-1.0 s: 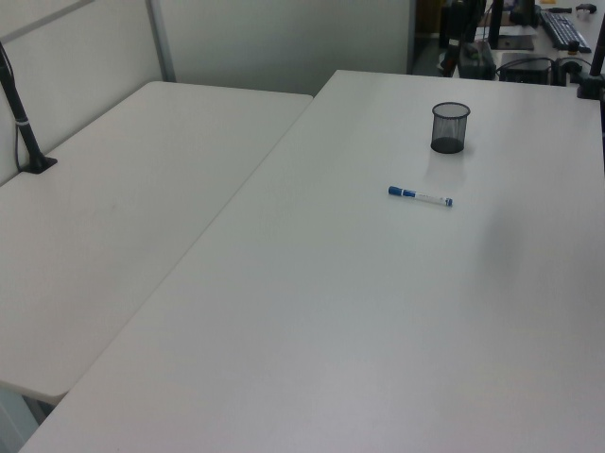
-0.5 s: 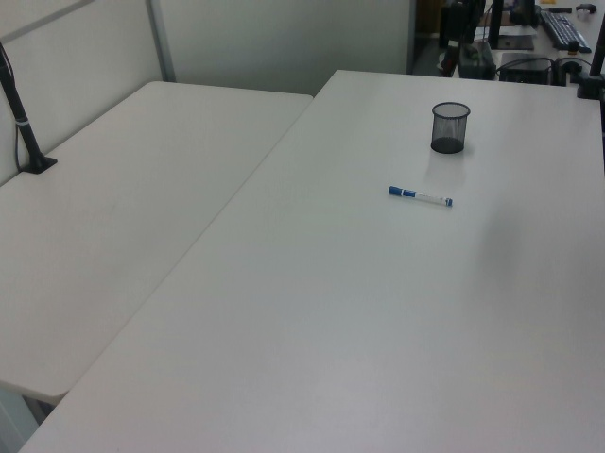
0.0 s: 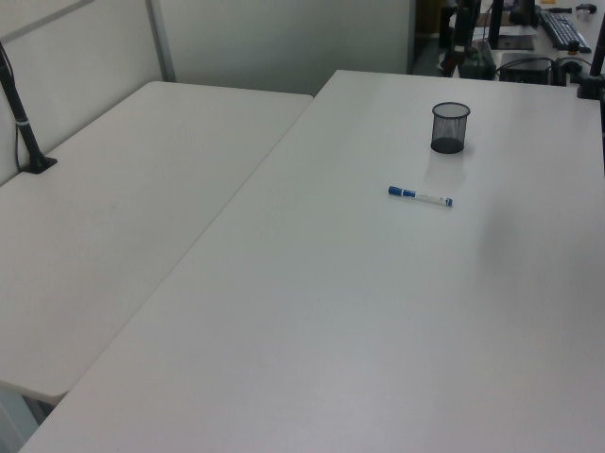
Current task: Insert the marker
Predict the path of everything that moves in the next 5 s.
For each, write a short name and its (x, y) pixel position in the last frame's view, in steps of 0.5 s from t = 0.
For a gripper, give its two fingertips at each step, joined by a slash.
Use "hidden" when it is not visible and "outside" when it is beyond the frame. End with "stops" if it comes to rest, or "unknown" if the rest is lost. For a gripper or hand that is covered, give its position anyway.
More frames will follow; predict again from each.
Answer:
blue and white marker: (421, 196) (421, 196) (421, 196) (421, 196) (420, 194) (420, 131) (442, 88) (447, 88) (443, 98) (446, 119) (447, 122)
black robot gripper: (458, 51)/(453, 51) (434, 128)/(432, 118) (406, 175)/(402, 162) (393, 193)/(390, 181) (393, 193)/(390, 186) (396, 124)/(393, 118) (422, 75)/(419, 69) (431, 72)/(427, 66) (428, 81)/(425, 75) (425, 74)/(421, 67) (433, 59)/(428, 53)

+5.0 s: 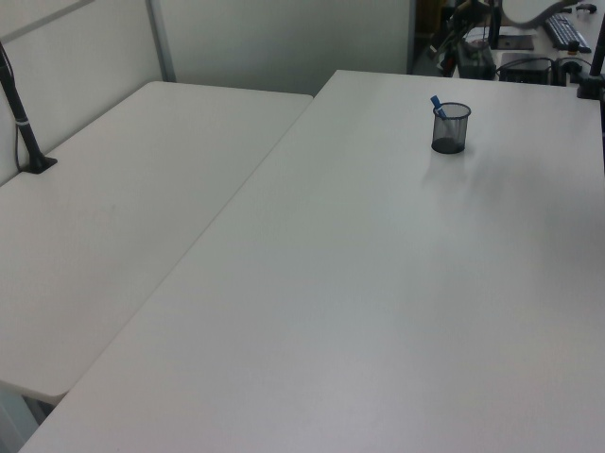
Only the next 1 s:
black robot gripper: (434, 58)/(429, 51) (449, 50)/(441, 47) (448, 71)/(438, 68)

